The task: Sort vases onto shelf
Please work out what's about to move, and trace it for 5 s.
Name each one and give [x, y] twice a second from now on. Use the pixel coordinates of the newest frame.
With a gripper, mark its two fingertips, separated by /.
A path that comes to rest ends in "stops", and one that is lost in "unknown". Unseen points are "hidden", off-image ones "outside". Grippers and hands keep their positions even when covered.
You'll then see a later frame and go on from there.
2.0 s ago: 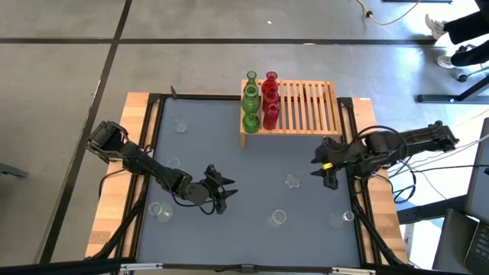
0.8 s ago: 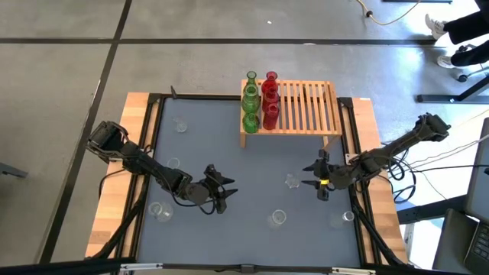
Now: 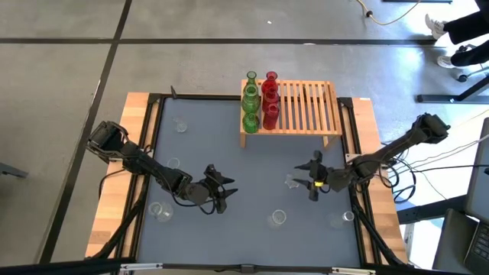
clear tapered glass vase: [292, 181] [291, 182] [291, 183] [296, 172] [305, 143] [314, 115] [304, 103] [294, 92] [288, 86] stops
robot's right gripper: [293, 179]/[294, 169] [292, 177]/[293, 171] [291, 177]/[292, 171] [295, 168]/[296, 161] [310, 138]/[313, 130] [313, 109]/[317, 102] [299, 88]/[303, 82] [289, 79]/[292, 74] [287, 76]/[291, 71] [285, 76]/[290, 71] [289, 74]/[297, 64]

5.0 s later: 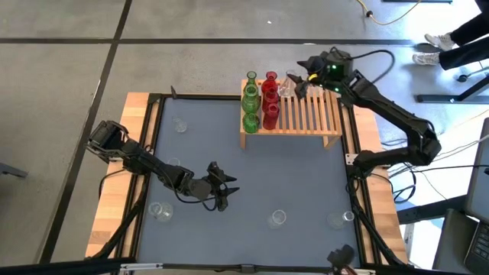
robot's left gripper: [237, 180]/[239, 188] [237, 180]/[239, 188] [237, 180]/[239, 188] [237, 180]/[239, 188] [237, 175]/[240, 183] [240, 178]/[242, 186] [238, 190]/[240, 198] [234, 199]/[235, 208] [236, 204]/[237, 213] stops
robot's right gripper: [289, 74]/[297, 64] [311, 85]/[319, 74] [326, 105]/[331, 93] [325, 123]/[326, 111] [319, 141]/[318, 128] [307, 162]/[305, 148] [300, 193]/[295, 177] [295, 219]/[292, 203] [286, 228]/[285, 211] [276, 224]/[277, 209] [275, 221]/[275, 213]

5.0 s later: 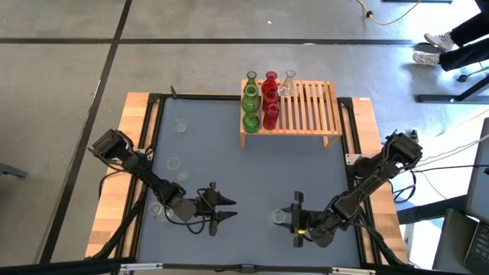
clear round glass vase: [276, 218] [278, 212] [299, 169] [308, 118] [297, 105] [290, 100] stops
robot's left gripper: [236, 204]/[237, 213] [236, 204]/[237, 213] [237, 203]/[237, 212] [237, 201]/[238, 210] [237, 201]/[238, 210] [237, 202]/[238, 211] [237, 202]/[238, 211] [237, 202]/[238, 211] [237, 202]/[238, 211] [241, 198]/[242, 208] [225, 190]/[228, 200]
robot's right gripper: [275, 221]/[275, 213] [279, 215]/[279, 207] [300, 171]/[301, 164] [309, 119]/[313, 113] [294, 104]/[298, 98] [289, 97]/[293, 93] [287, 97]/[290, 93] [287, 98]/[294, 89] [300, 97]/[309, 86] [302, 140]/[305, 126] [299, 175]/[299, 159]

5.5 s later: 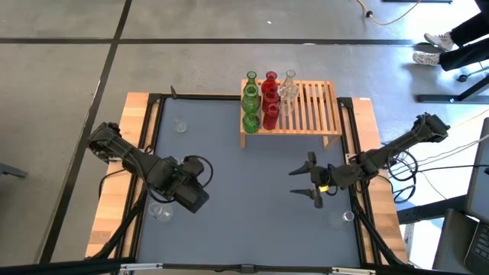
clear tall glass vase: [177, 170] hidden hidden hidden hidden hidden hidden hidden hidden hidden [251, 200]
robot's left gripper: [190, 179]/[197, 186] [181, 173]/[188, 179] [176, 167]/[183, 173] [180, 169]/[185, 174] [197, 177]/[197, 178] [232, 187]/[232, 188] [241, 202]/[241, 203] [247, 201]/[248, 203] [251, 199]/[252, 205] [248, 193]/[249, 199] [226, 200]/[227, 206]
robot's right gripper: [290, 191]/[289, 175] [287, 190]/[286, 175] [286, 190]/[286, 175] [286, 190]/[286, 175] [286, 190]/[286, 175] [286, 188]/[286, 173] [286, 188]/[286, 173] [286, 188]/[286, 172] [285, 185]/[286, 170] [286, 187]/[286, 172] [277, 199]/[276, 184]

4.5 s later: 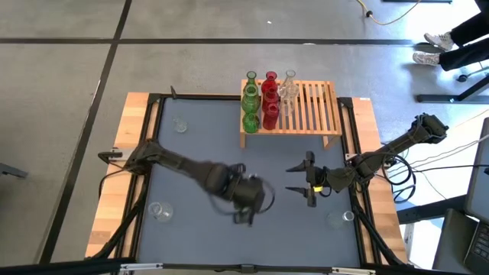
clear tall glass vase: hidden [251, 200] [251, 200] [251, 200] [253, 198] [259, 193] [264, 187] [282, 172] [292, 164] [296, 150] [300, 137]
robot's left gripper: [248, 193]/[249, 199] [226, 200]/[227, 206] [236, 195]/[237, 200] [235, 194]/[237, 200] [235, 196]/[236, 201] [234, 197]/[235, 203] [234, 199]/[235, 204] [235, 195]/[237, 201] [238, 192]/[239, 197] stops
robot's right gripper: [286, 187]/[286, 172] [277, 199]/[276, 184] [263, 208]/[262, 193] [253, 206]/[253, 192] [245, 202]/[247, 189] [246, 199]/[247, 192] [259, 189]/[260, 181] [277, 173]/[278, 165] [288, 165]/[289, 157] [297, 152]/[299, 143] [301, 137]/[304, 129]

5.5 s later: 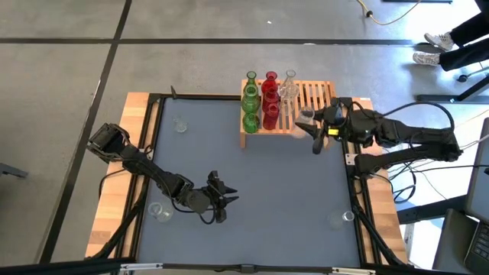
clear tall glass vase: [303, 123] [302, 122] [296, 121] [294, 120] [292, 119] [291, 118] stops
robot's right gripper: [297, 121]/[300, 114] [296, 120]/[299, 113] [287, 120]/[291, 114] [289, 120]/[293, 113] [285, 121]/[288, 115] [286, 116]/[290, 110] [285, 114]/[291, 107] [285, 113]/[295, 102] [293, 111]/[303, 99] [309, 142]/[313, 130] [314, 189]/[315, 175]

